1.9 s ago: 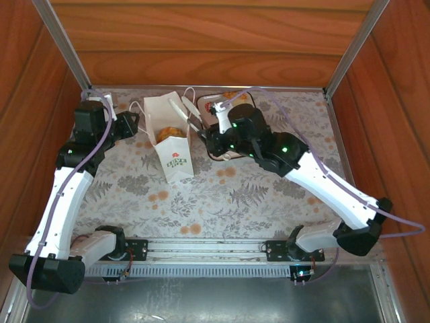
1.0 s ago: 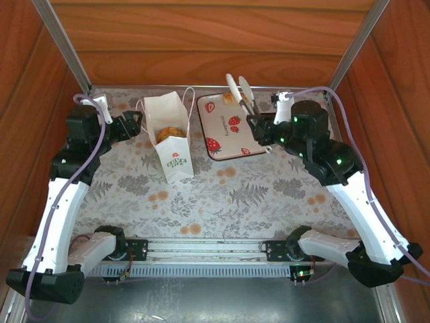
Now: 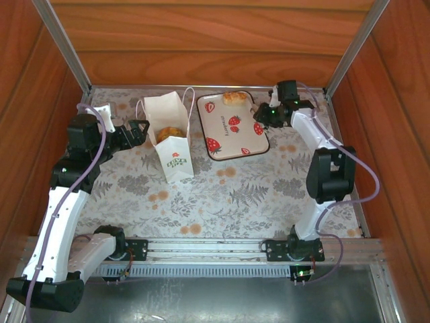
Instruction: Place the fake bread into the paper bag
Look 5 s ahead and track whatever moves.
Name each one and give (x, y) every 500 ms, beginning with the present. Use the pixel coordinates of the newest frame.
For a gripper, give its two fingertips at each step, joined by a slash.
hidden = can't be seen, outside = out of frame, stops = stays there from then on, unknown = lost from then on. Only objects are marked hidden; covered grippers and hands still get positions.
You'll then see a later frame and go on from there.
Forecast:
golden braided bread: (234, 98) (233, 98) (233, 98) (232, 98) (231, 99) (229, 99) (228, 100) (228, 100) (228, 100) (228, 86) (203, 73)
white-tipped tongs: (257, 114) (254, 113) (252, 113) (250, 112) (249, 113) (248, 114) (248, 115) (251, 118) (253, 120) (258, 113) (241, 101)
robot's left gripper: (126, 127)/(148, 123) (126, 129)/(148, 124) (126, 130)/(147, 126) (125, 130)/(147, 126) (125, 130)/(147, 126) (126, 130)/(147, 126) (126, 130)/(148, 126) (124, 130)/(146, 125) (122, 122)/(141, 117) (129, 118)/(140, 115) (133, 117)/(133, 116)
robot's right gripper: (254, 116)/(262, 120) (251, 109)/(258, 112) (250, 110)/(256, 113) (248, 116)/(254, 118) (247, 117)/(254, 120) (245, 116)/(253, 118) (246, 119)/(250, 120) (252, 122)/(256, 123) (253, 125)/(257, 125) (260, 119)/(265, 118) (243, 107)/(248, 105)

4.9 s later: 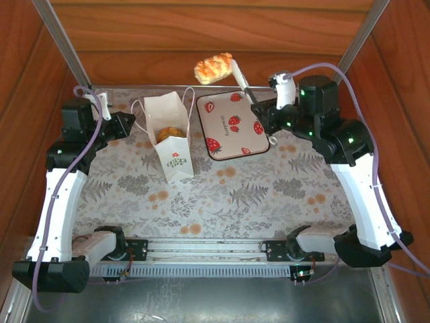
golden braided bread: (214, 69) (160, 90) (164, 102) (167, 114) (171, 123) (178, 123) stops
white-tipped tongs: (251, 99) (203, 107) (200, 113) (198, 120) (196, 124) (201, 121) (221, 113) (244, 122) (251, 139) (250, 151) (247, 155)
robot's left gripper: (132, 117)/(134, 116) (128, 119)/(128, 119) (123, 124)/(123, 124) (123, 124)/(123, 124) (124, 124)/(124, 124) (124, 125)/(127, 124) (118, 122)/(128, 120) (100, 128)/(118, 123) (86, 149)/(112, 138) stops
robot's right gripper: (252, 108)/(257, 106) (207, 114)/(211, 110) (197, 127)/(201, 123) (201, 130)/(205, 126) (199, 131)/(207, 123) (199, 128)/(208, 120) (221, 117)/(231, 109) (248, 132)/(259, 126) (253, 150)/(264, 146) (246, 154)/(255, 152) (241, 155)/(250, 154)

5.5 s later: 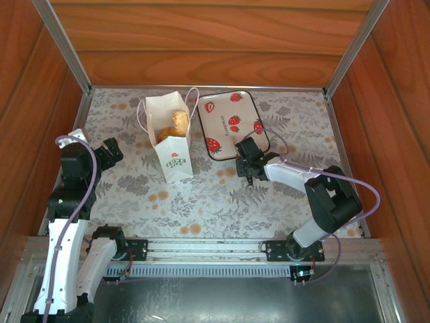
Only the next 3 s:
robot's left gripper: (88, 152)/(114, 139) (89, 151)/(114, 139) (89, 151)/(114, 138) (88, 167)/(111, 153) (89, 161)/(113, 151) (102, 148)/(126, 144) (106, 144)/(130, 140)
robot's right gripper: (241, 166)/(252, 165) (239, 170)/(258, 168) (244, 161)/(268, 161) (269, 147)/(295, 149) (287, 149)/(310, 155) (278, 147)/(301, 151) (279, 140)/(301, 143)

